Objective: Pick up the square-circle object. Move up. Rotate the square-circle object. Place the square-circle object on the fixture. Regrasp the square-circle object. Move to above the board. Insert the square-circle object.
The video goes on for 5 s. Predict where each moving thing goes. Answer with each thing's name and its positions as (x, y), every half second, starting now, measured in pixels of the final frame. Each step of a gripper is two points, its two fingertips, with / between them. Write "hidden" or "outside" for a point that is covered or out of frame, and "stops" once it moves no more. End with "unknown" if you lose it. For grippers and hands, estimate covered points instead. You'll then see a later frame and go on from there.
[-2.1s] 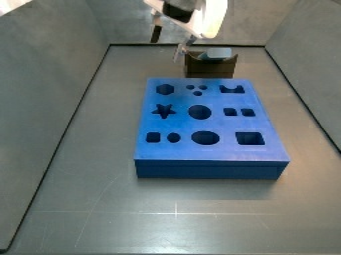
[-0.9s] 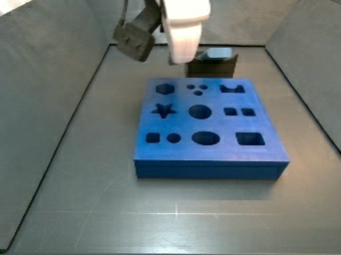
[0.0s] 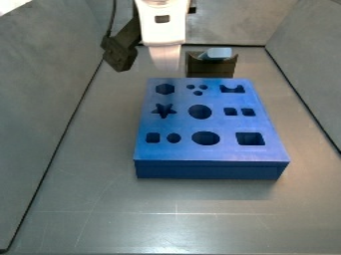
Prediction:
light blue square-circle peg: (214, 55) (214, 55) (214, 55) (214, 55) (214, 55) (220, 48) (205, 29) (185, 14) (165, 3) (150, 2) (137, 2)
gripper: (171, 61)/(170, 28) (183, 61)/(183, 28) (196, 62)/(195, 29) (206, 62)/(204, 29) (213, 62)/(212, 29) (218, 56)/(218, 36) (206, 35)/(205, 20) (188, 7)/outside outside outside outside

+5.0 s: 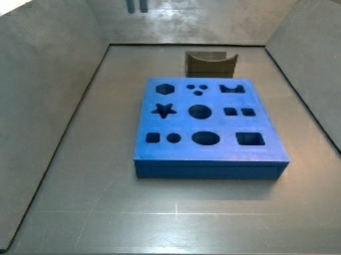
light blue square-circle peg: (137, 2) (132, 3) (130, 4) (129, 6) (129, 7) (133, 9) stops

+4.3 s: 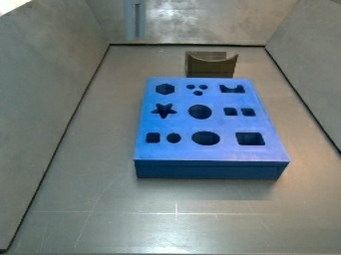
light blue square-circle peg: (134, 10) (134, 10) (134, 10) (134, 10) (135, 10) (135, 10) (136, 10) (136, 10) (136, 10) (136, 20) (138, 36)
gripper: outside outside outside outside outside outside outside outside outside outside (131, 21)/(147, 22)

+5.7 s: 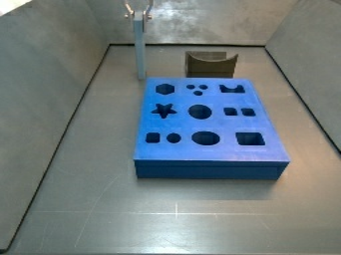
gripper: (133, 31)/(148, 32) (125, 31)/(155, 32) (121, 13)/(157, 13) (118, 1)/(156, 1) (118, 3)/outside (121, 4)/outside (124, 5)/outside (129, 6)/outside (135, 7)/outside (140, 7)/outside (146, 6)/outside

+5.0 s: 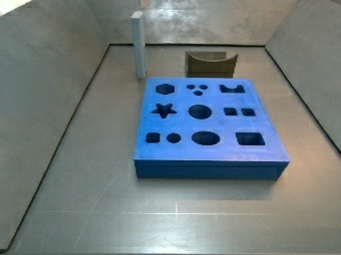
light blue square-circle peg: (139, 45) (139, 45) (139, 45) (139, 45) (139, 45) (139, 45) (140, 39) (139, 25) (138, 12) (137, 4) (145, 3)
gripper: (146, 6)/outside (150, 5)/outside (153, 4)/outside (155, 3)/(119, 0) (155, 10)/(118, 8) (156, 33)/(121, 31) (148, 34)/(133, 33) (148, 12)/(131, 12) outside outside outside

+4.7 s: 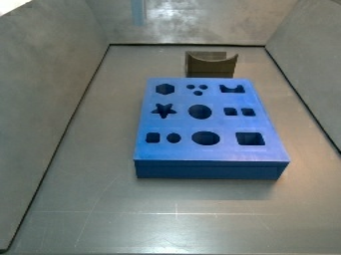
light blue square-circle peg: (138, 3) (150, 4) (156, 5) (155, 12) (155, 22) (157, 39) (156, 52) (156, 73) (162, 87) (162, 88) (162, 90)
gripper: outside outside outside outside outside (161, 24)/(143, 18) (154, 39)/(143, 31) (145, 62)/(143, 51) (155, 82)/(156, 68) (156, 82)/(158, 68) (151, 85)/(154, 72)

